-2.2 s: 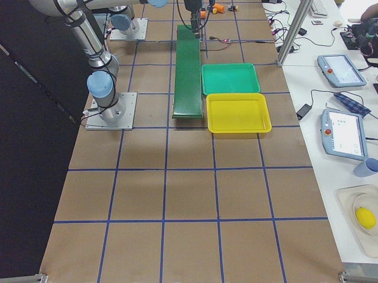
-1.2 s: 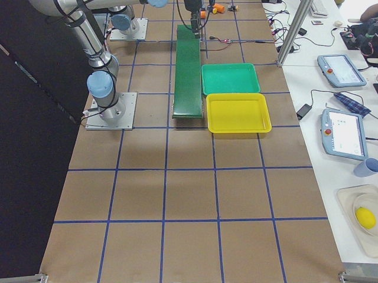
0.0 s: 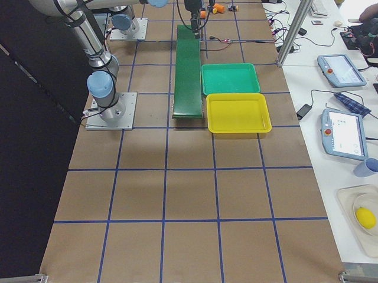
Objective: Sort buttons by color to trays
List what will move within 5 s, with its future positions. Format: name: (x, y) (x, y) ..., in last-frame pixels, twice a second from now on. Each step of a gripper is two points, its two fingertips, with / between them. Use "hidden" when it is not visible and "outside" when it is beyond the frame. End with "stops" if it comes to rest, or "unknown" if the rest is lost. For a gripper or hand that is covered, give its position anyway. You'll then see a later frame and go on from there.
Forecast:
orange cylinder: (203, 14) (203, 14) (203, 14) (203, 14) (203, 13) (202, 14) (195, 22) (190, 29) (189, 32) (189, 34) (189, 36)
robot's left gripper: outside outside/(203, 5) (203, 9)/(203, 15) (202, 15)/(201, 20) (202, 19)/(201, 22) (203, 15)/(200, 19) (196, 26)/(190, 28) (193, 32)/(186, 34) (197, 25)/(187, 28) (209, 4)/(202, 7) (221, 1)/(217, 6)

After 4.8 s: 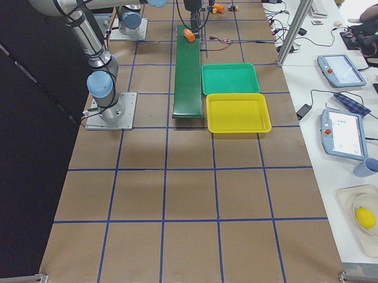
orange cylinder: (189, 35) (189, 37) (189, 39) (189, 41) (189, 42) (189, 44) (189, 46) (189, 47) (189, 49) (189, 51) (189, 53)
orange cylinder: (219, 8) (219, 8) (219, 8) (219, 8) (219, 4) hidden hidden hidden (188, 32) (188, 33) (187, 35)
robot's left gripper: (217, 0)/(213, 5) (224, 5)/(221, 10) (220, 11)/(218, 15) (219, 14)/(218, 17) (219, 9)/(218, 12) (210, 12)/(206, 13) (198, 22)/(192, 22) (194, 33)/(188, 33) (200, 24)/(188, 26) (205, 7)/(196, 10) (205, 1)/(200, 5)
robot's right gripper: (199, 27)/(198, 38) (199, 27)/(198, 38) (199, 27)/(198, 38) (199, 27)/(198, 38) (199, 27)/(198, 38) (199, 27)/(198, 38) (199, 27)/(198, 38) (199, 27)/(198, 38) (199, 27)/(198, 38) (199, 27)/(198, 38) (192, 30)/(191, 41)

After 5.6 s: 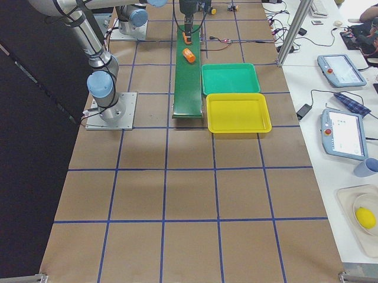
orange cylinder: (189, 55) (189, 57) (189, 59) (189, 61) (189, 62) (189, 64) (189, 66) (189, 68) (189, 70) (189, 72) (189, 74)
orange cylinder: (187, 38) (188, 39) (188, 41) (188, 42) (188, 44) (188, 45) (188, 46) (188, 48) (188, 50) (188, 52) (188, 54)
robot's left gripper: (202, 2)/(196, 5) (202, 2)/(195, 5) (201, 6)/(194, 8) (200, 9)/(193, 11) (199, 6)/(193, 8) (196, 2)/(193, 5) (193, 15)/(192, 20) (191, 27)/(190, 31) (190, 29)/(190, 33) (197, 19)/(197, 24) (202, 6)/(202, 12)

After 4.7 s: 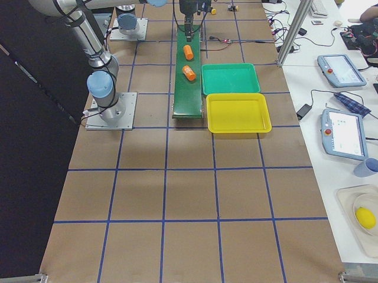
orange cylinder: (189, 73) (189, 75) (189, 77) (189, 79) (189, 81) (189, 83) (189, 85) (189, 88) (189, 90) (189, 92) (189, 95)
orange cylinder: (188, 52) (188, 54) (188, 56) (188, 57) (188, 59) (188, 61) (188, 63) (188, 65) (188, 67) (188, 69) (188, 72)
dark green push button: (190, 34) (190, 36) (190, 38) (190, 39) (190, 41) (190, 43) (190, 44) hidden hidden hidden (190, 51)
robot's left gripper: (199, 14)/(199, 19) (203, 4)/(202, 9) (199, 6)/(199, 11) (200, 10)/(200, 15) (199, 8)/(199, 10) (199, 10)/(199, 13) (193, 28)/(193, 30) (194, 28)/(194, 33) (206, 10)/(207, 17) (218, 3)/(220, 9) (215, 6)/(219, 11)
robot's right gripper: (191, 30)/(189, 41) (191, 30)/(189, 41) (191, 30)/(189, 41) (191, 30)/(189, 41) (191, 30)/(189, 41) (189, 30)/(187, 40) (188, 47)/(187, 58) (185, 63)/(185, 74) (182, 67)/(184, 78) (180, 66)/(184, 77) (175, 64)/(180, 74)

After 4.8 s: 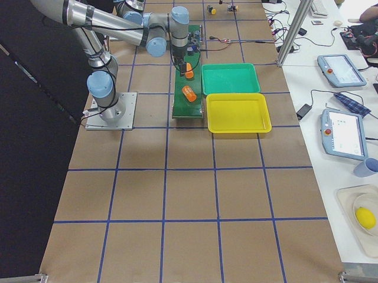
orange cylinder: (189, 94) (189, 96) (190, 99) (190, 101) (191, 103) (191, 106) (191, 108) (191, 111) (191, 115) (195, 126) (201, 139)
orange cylinder: (188, 71) (188, 73) (188, 75) (188, 77) (188, 79) (188, 81) (188, 84) (188, 86) (188, 88) (188, 90) (188, 92)
yellow push button: (212, 10) (212, 10) (212, 10) (209, 11) (203, 12) (199, 12) hidden hidden hidden hidden hidden
robot's left gripper: (217, 4)/(220, 9) (213, 9)/(217, 14) (212, 11)/(215, 16) (208, 12)/(211, 17) (204, 9)/(206, 13) (194, 19)/(195, 22) (193, 27)/(192, 31) (192, 30)/(191, 35) (197, 20)/(196, 27) (212, 2)/(210, 7) outside/(226, 5)
robot's right gripper: (176, 66)/(181, 76) (174, 60)/(180, 70) (174, 59)/(183, 67) (175, 62)/(188, 68) (177, 70)/(193, 73) (176, 73)/(192, 75) (176, 76)/(191, 78) (177, 78)/(192, 81) stops

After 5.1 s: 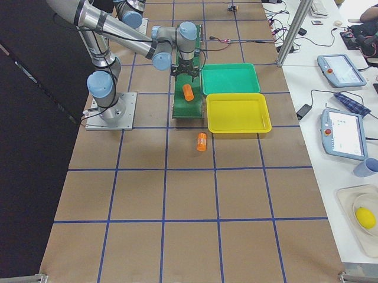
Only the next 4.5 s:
orange cylinder: (188, 93) (188, 95) (188, 97) (188, 99) (188, 102) (188, 104) (188, 106) (188, 110) (190, 118) (191, 125)
dark green push button: hidden hidden hidden hidden hidden (190, 80) (190, 81) (193, 82) (201, 81) (208, 80)
black push button: (233, 8) (233, 8) (232, 8) (225, 8) (219, 9) (211, 9) (199, 20) (191, 27) hidden hidden
robot's left gripper: outside/(228, 6) (231, 6)/(230, 11) (230, 10)/(229, 15) (231, 12)/(230, 15) (224, 11)/(223, 13) (210, 12)/(210, 15) (194, 24)/(193, 26) (190, 28)/(189, 31) (197, 11)/(196, 18) outside
robot's right gripper: (176, 81)/(192, 82) (177, 83)/(191, 84) (180, 83)/(194, 83) (183, 84)/(197, 84) (182, 85)/(196, 85) (181, 85)/(196, 85) (181, 85)/(195, 85) (182, 86)/(194, 86) (186, 86)/(193, 86) (199, 83)/(205, 82)

